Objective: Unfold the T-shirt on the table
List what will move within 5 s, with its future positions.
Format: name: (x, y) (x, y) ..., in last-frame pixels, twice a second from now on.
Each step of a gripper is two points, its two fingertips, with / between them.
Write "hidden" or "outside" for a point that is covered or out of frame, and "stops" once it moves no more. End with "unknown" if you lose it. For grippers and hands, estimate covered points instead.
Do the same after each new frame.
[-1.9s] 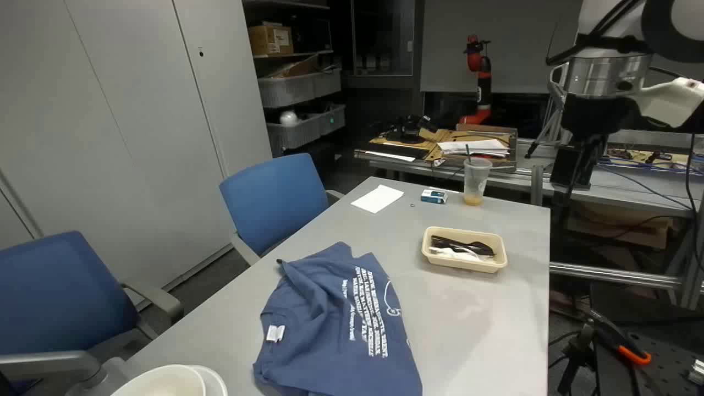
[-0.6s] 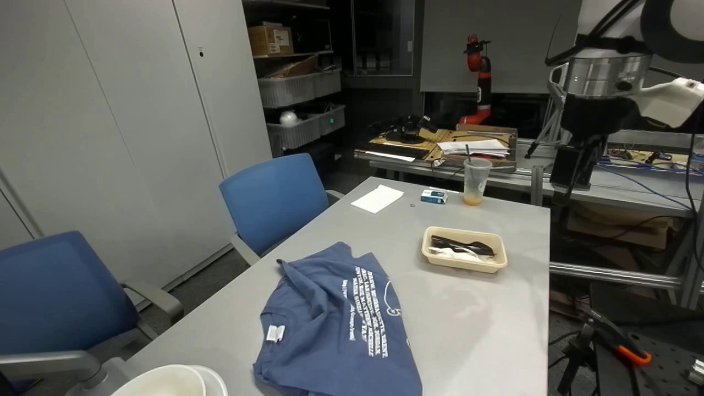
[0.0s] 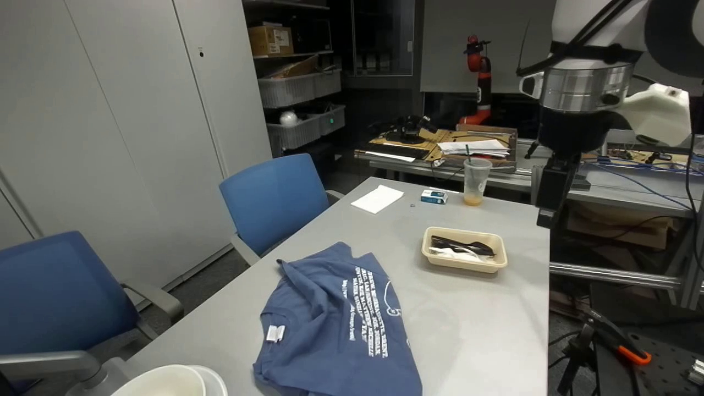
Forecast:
gripper: (557, 195)/(544, 222) (525, 223)/(519, 264) (518, 224)/(512, 267) (473, 239)/(460, 280) (403, 282)/(380, 323) (389, 290)/(365, 332) (361, 309)/(340, 355) (337, 328)/(318, 377) (321, 339)/(303, 387) (310, 346)/(296, 386) (299, 356)/(295, 368)

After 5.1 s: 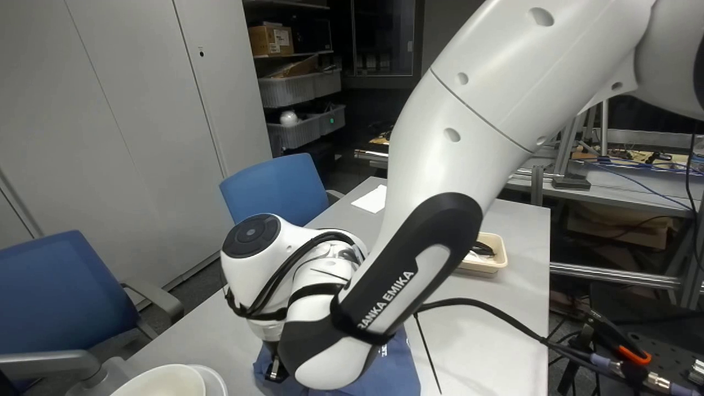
blue T-shirt with white print: (337, 328) (337, 328) (342, 329) (358, 331) (373, 338) stops
gripper: (297, 358)/(296, 362) (302, 343)/(301, 344) (366, 293)/(365, 294) (463, 324)/(462, 326) (506, 351)/(506, 369) (481, 324)/(477, 374) (406, 308)/(387, 357) (360, 317)/(336, 357) (349, 294)/(326, 327) (350, 296)/(326, 329) (348, 302)/(325, 335)

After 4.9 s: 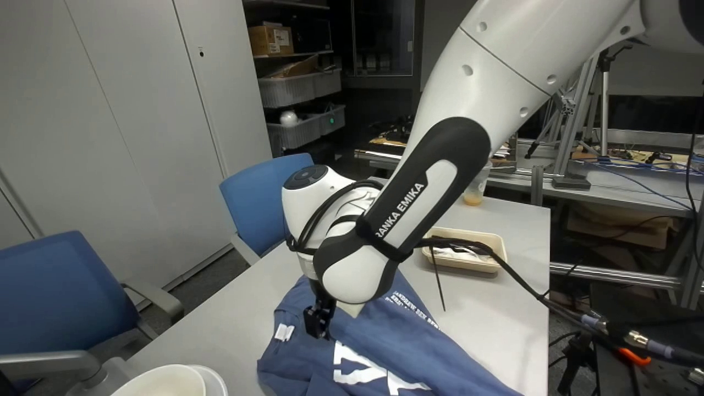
blue T-shirt with white print: (371, 340) (371, 340) (371, 340) (371, 340) (369, 339) (367, 336) (372, 334) (379, 333) (387, 330) stops
gripper: (351, 301)/(328, 334) (343, 302)/(321, 333) (341, 305)/(325, 328) (335, 312)/(332, 317) (342, 294)/(341, 295) (389, 248)/(388, 249) (450, 249)/(449, 250) (486, 247)/(485, 248) (505, 243)/(503, 244) (517, 230)/(504, 244) (514, 200)/(493, 231)

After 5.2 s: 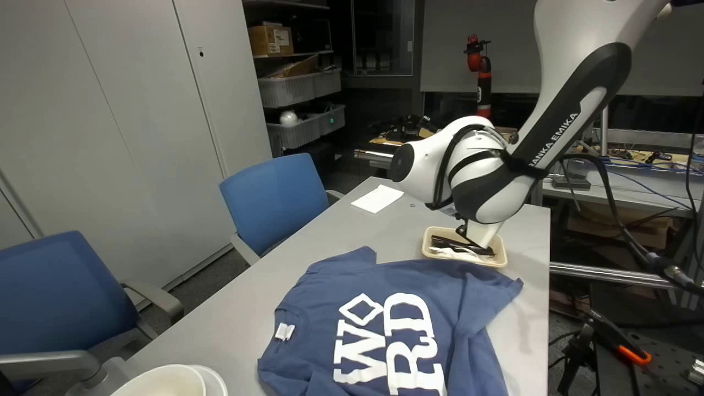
blue T-shirt with white print: (391, 332) (391, 332) (391, 332) (391, 332) (391, 332) (391, 332) (391, 332) (394, 331) (402, 334) (411, 337) (418, 340)
gripper: (509, 204)/(489, 234) (486, 243)/(459, 271) (459, 279)/(428, 314) (461, 281)/(430, 316) (464, 324)/(437, 363) (459, 360)/(429, 395) (461, 367)/outside (465, 363)/(442, 387) (459, 372)/(455, 376) (472, 371)/(470, 372) (511, 364)/(505, 372)

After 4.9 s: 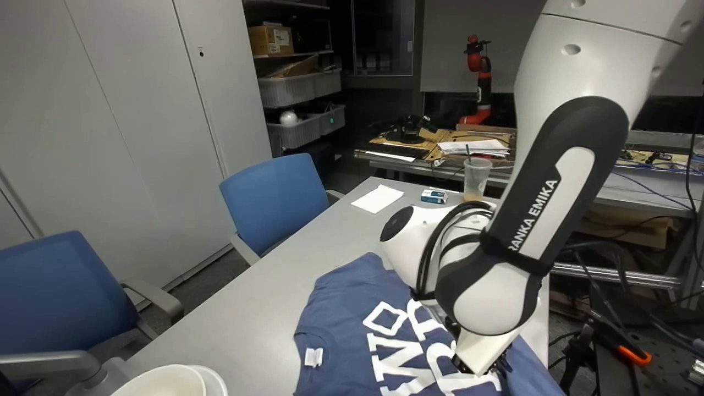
blue T-shirt with white print: (418, 340) (419, 340) (419, 340) (419, 340) (419, 340) (419, 340) (419, 340) (420, 340) (425, 340) (431, 341) (434, 341)
gripper: (506, 366)/(503, 370) (527, 360)/(511, 380) (511, 361)/(510, 361) (514, 359)/(498, 380) (510, 356)/outside (512, 353)/(485, 392) (527, 348)/(501, 388) (560, 345)/(532, 383) (589, 326)/(559, 361) (619, 308)/(590, 347) (637, 300)/(612, 344)

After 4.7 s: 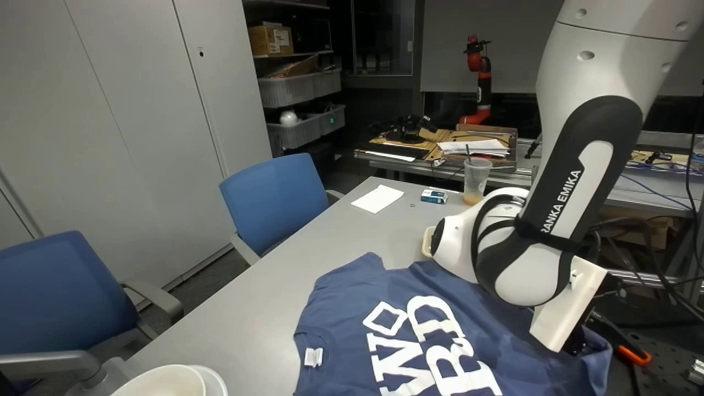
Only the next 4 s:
gripper: (630, 303)/(603, 345) (635, 301)/(610, 345) (592, 310)/(562, 345) (565, 314)/(533, 345) (564, 314)/(532, 344) (563, 290)/(532, 321) (532, 256)/(501, 284) (478, 238)/(451, 264) (436, 263)/(416, 298)

